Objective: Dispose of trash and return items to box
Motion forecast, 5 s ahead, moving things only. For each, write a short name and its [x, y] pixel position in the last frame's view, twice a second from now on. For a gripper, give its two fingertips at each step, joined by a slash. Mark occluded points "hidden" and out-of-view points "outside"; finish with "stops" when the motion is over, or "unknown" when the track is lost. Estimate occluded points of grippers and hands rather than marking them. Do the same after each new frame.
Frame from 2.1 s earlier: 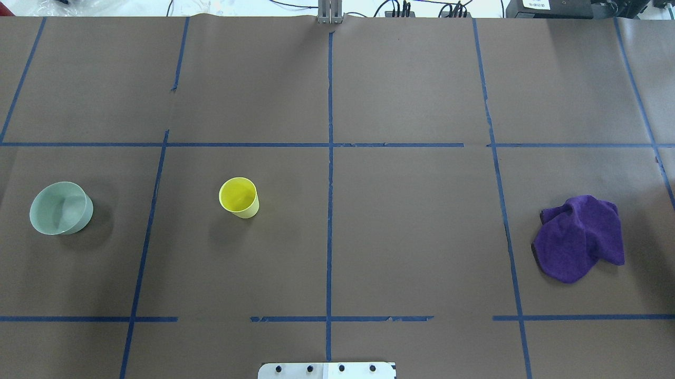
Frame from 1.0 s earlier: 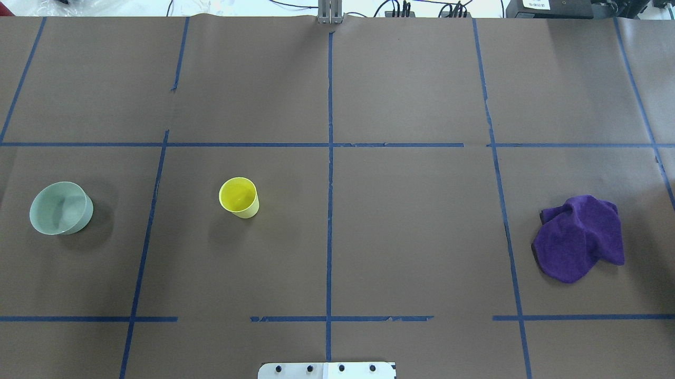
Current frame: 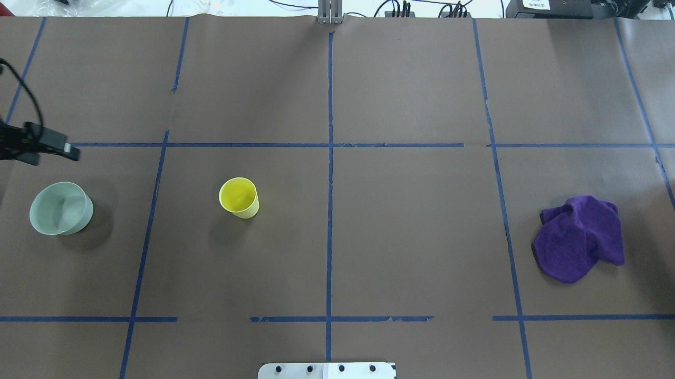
yellow cup: [239, 197] [239, 197] [239, 197] [241, 197] [244, 198] [247, 198] [165, 148] hidden hidden hidden hidden
robot's left gripper: [36, 159]/[74, 156] [166, 186]/[208, 179] [183, 197]/[225, 192] [195, 209]/[235, 205] [210, 211]/[236, 209] [232, 204]/[234, 204] [159, 148]/[161, 148] outside outside outside outside
robot's right gripper: outside outside outside outside [674, 153]/outside [672, 155]/outside [655, 157]/outside [644, 159]/outside stops

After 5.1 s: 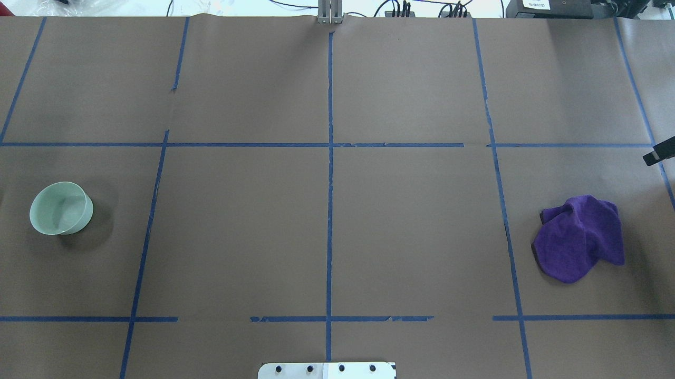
purple cloth: [578, 237] [578, 237] [578, 237] [578, 237] [578, 237] [578, 237] [591, 223] [612, 199] [656, 174] hidden hidden
robot's left gripper: outside outside outside outside outside outside/[4, 153] [8, 173]/[44, 173] [27, 182]/[63, 183] [30, 186]/[65, 186] [33, 189]/[70, 189] [40, 197]/[77, 196]
robot's right gripper: [640, 163]/[673, 155] [638, 166]/[671, 157] [632, 164]/[666, 157] [596, 182]/[631, 182] [566, 210]/[602, 213] [552, 221]/[586, 224] [557, 225]/[568, 226] [594, 192]/[596, 193] outside outside outside

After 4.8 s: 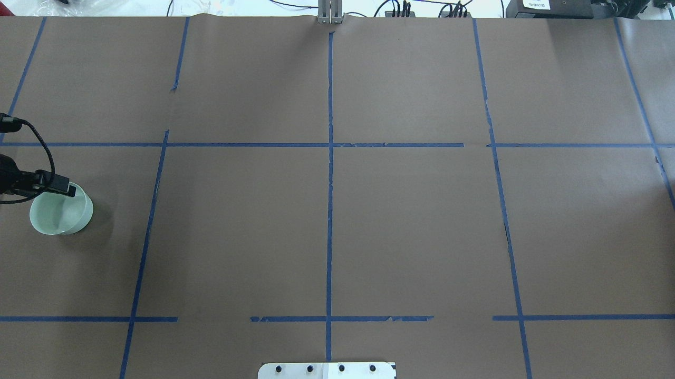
pale green bowl: [61, 208] [61, 208] [61, 208] [67, 208] [30, 190] hidden hidden hidden hidden hidden hidden
robot's left gripper: [36, 193]/[73, 192] [55, 201]/[93, 201] [77, 209]/[113, 208] [94, 208]/[99, 208] [64, 197]/[66, 197] outside outside outside outside outside outside

